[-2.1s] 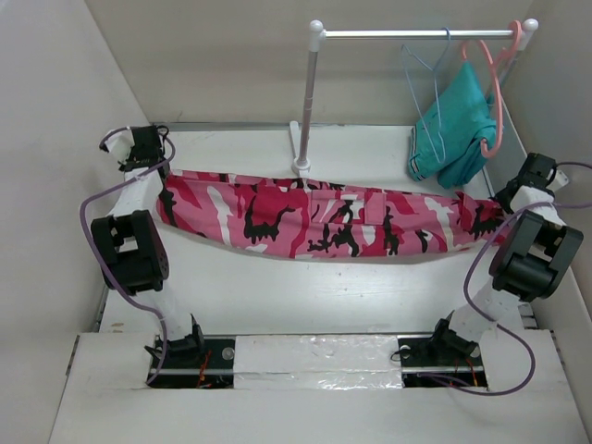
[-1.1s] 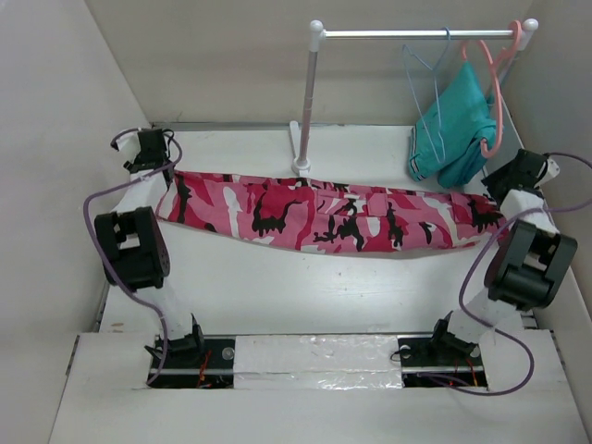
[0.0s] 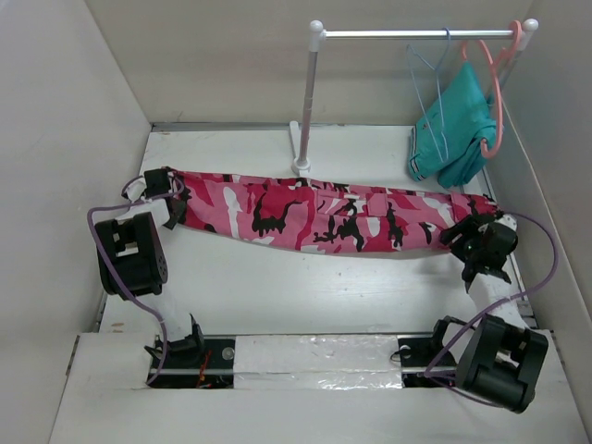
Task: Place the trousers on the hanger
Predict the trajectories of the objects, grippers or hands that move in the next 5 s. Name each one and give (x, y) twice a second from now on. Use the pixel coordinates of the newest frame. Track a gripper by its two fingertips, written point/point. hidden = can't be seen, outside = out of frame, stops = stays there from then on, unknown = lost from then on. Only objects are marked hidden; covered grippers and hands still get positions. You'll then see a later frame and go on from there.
pink camouflage trousers: (333, 214) (333, 214) (335, 212) (334, 246) (329, 247) (330, 247) (335, 247) (326, 242) (307, 235) (293, 228) (289, 233)
robot's left gripper: (173, 221)/(177, 213) (174, 214)/(176, 212) (161, 210)/(163, 209) (143, 240)/(152, 228) (169, 196)/(173, 192) (300, 232)/(302, 231) (318, 270)/(320, 271) (335, 280)/(337, 280) (337, 279)/(340, 279) (344, 280)/(346, 280) (309, 271)/(338, 270)
robot's right gripper: (444, 230)/(459, 243) (471, 231)/(483, 250) (479, 236)/(479, 236) (489, 261)/(492, 267) (488, 257)/(501, 283) (477, 253)/(477, 253) (486, 217)/(486, 217) (447, 193)/(447, 193) (365, 175)/(365, 175) (326, 142)/(326, 142) (293, 147)/(293, 147)

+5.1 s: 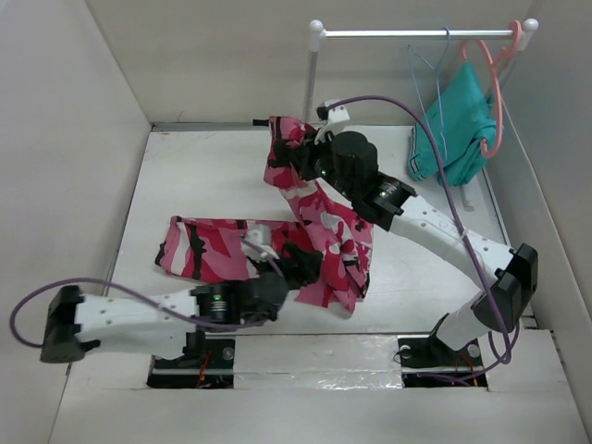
pink camouflage trousers: (289, 234) (266, 251) (252, 258) stops
robot's left gripper: (297, 258)/(320, 254) (213, 230)/(215, 229) (186, 229)/(189, 226) (253, 243)/(261, 241) (216, 238)/(223, 232) (227, 237)/(231, 234) (282, 249)/(285, 248) (265, 273)/(267, 272) (281, 251)/(283, 251) (294, 258)/(296, 258) (316, 283)/(319, 283)
robot's right gripper: (287, 152)/(287, 152) (216, 194)/(216, 194) (188, 268)/(208, 250) (287, 262)/(292, 257) (279, 278)/(279, 278) (285, 300)/(285, 300) (309, 286)/(309, 286) (309, 296)/(309, 296) (331, 257)/(331, 257) (342, 290)/(342, 290) (333, 237)/(333, 237)

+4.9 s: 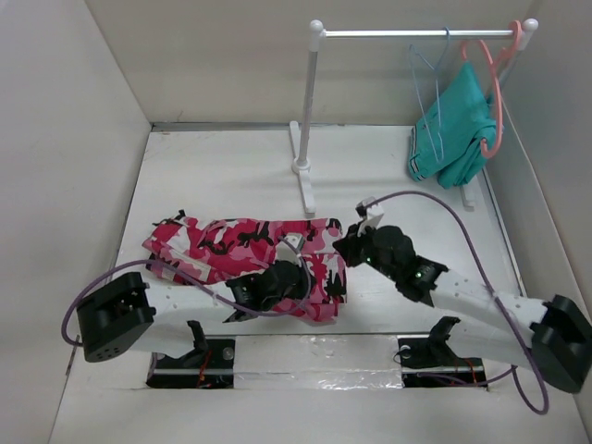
blue wire hanger: (428, 95) (426, 95) (429, 95) (427, 95) (430, 94) (441, 83) (414, 149) (384, 217) (370, 233) (375, 239) (356, 252)
robot's left gripper: (314, 279)/(316, 279) (332, 295)/(334, 296) (333, 258)/(335, 259) (313, 242)/(315, 243) (312, 241)/(315, 242) (310, 243)/(318, 246) (310, 241)/(321, 245) (360, 207)/(374, 212) (375, 207)/(386, 211) (381, 203)/(385, 204) (352, 222)/(355, 222)
robot's right gripper: (333, 243)/(333, 243) (339, 226)/(339, 226) (368, 174)/(368, 174) (422, 120)/(446, 117) (435, 133)/(436, 133) (445, 125)/(445, 125) (426, 181)/(426, 181) (385, 254)/(385, 254) (379, 263)/(379, 263) (381, 265)/(381, 265) (371, 272)/(386, 269)

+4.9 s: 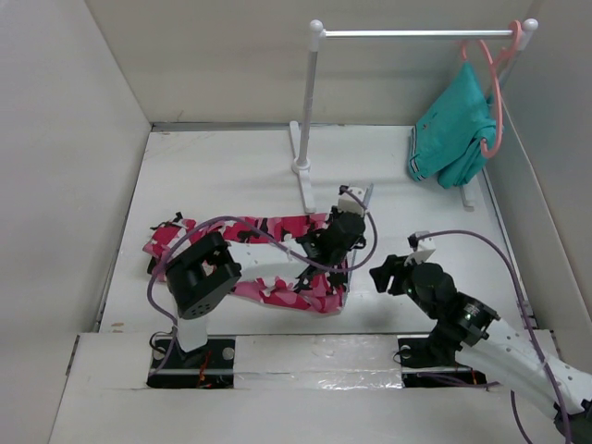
pink camouflage trousers: (253, 259) (253, 259) (253, 259) (269, 258) (284, 257) (304, 255) (316, 254) (326, 254) (327, 253) (325, 252) (322, 252)
blue wire hanger: (356, 247) (356, 264) (352, 264) (343, 264) (333, 264) (328, 263) (323, 263) (320, 260) (322, 250) (326, 241) (327, 233)
robot's left gripper: (360, 217)/(364, 218) (345, 240)/(348, 240) (334, 243)/(336, 243) (329, 244)/(332, 244) (317, 243)/(320, 243) (301, 246)/(304, 246) (297, 245)/(300, 245) (314, 240)/(317, 240) (315, 223)/(318, 223) (321, 217)/(325, 217) (320, 215)/(324, 216)
robot's right gripper: (371, 270)/(386, 268) (367, 270)/(367, 270) (339, 267)/(350, 264) (332, 269)/(333, 269) (351, 257)/(351, 257) (407, 246)/(407, 246) (409, 245)/(409, 245) (405, 248)/(408, 248) (382, 231)/(382, 231) (315, 267)/(327, 259) (309, 257)/(309, 257)

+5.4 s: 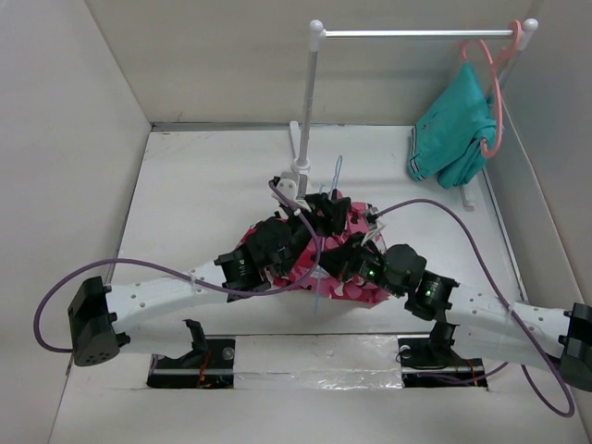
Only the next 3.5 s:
pink camouflage trousers: (320, 252) (328, 228) (339, 200) (364, 169) (377, 156) (372, 154) stops
blue wire hanger: (327, 226) (344, 189) (363, 146) (388, 102) (403, 84) (400, 95) (399, 100) (400, 100)
robot's left gripper: (327, 193)/(348, 197) (299, 177)/(324, 185) (284, 208)/(304, 212) (276, 234)/(294, 237) (261, 246)/(276, 248) (264, 248)/(280, 250) (265, 233)/(286, 236) (251, 243)/(268, 244)
robot's right gripper: (312, 254)/(312, 254) (330, 226)/(330, 226) (349, 157)/(349, 157) (373, 108)/(373, 108) (385, 93)/(385, 93) (386, 101)/(391, 109) (414, 111)/(432, 115) (396, 242)/(419, 227)

